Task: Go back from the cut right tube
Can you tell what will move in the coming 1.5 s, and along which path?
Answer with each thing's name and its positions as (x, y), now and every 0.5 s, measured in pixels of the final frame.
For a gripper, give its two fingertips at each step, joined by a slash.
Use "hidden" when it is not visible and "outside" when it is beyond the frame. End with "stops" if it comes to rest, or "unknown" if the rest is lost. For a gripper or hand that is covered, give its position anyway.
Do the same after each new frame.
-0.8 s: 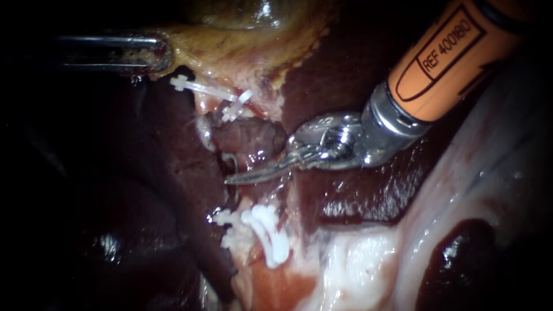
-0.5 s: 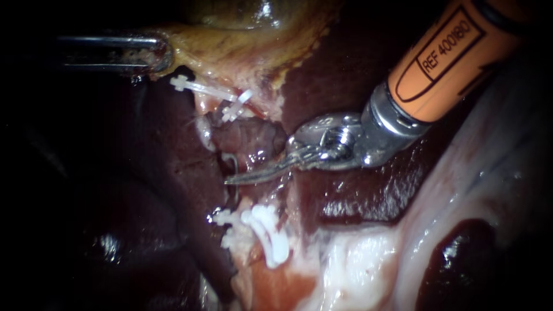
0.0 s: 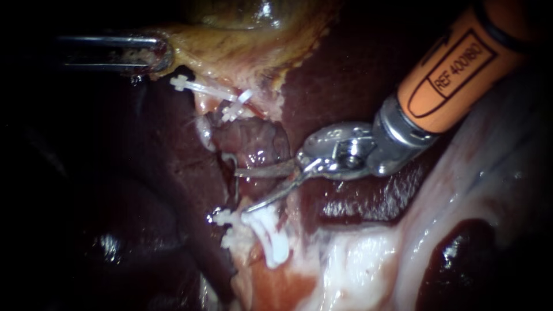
yellow-green gallbladder: (249, 36) (249, 37) (257, 46) (264, 54)
left gripper: (168, 47)/(166, 64) (168, 48)/(166, 65) (193, 66)/(191, 84) (213, 81)/(212, 98)
right gripper: (235, 173)/(244, 212) (309, 155)/(314, 205) (334, 155)/(337, 204) (354, 155)/(355, 203)

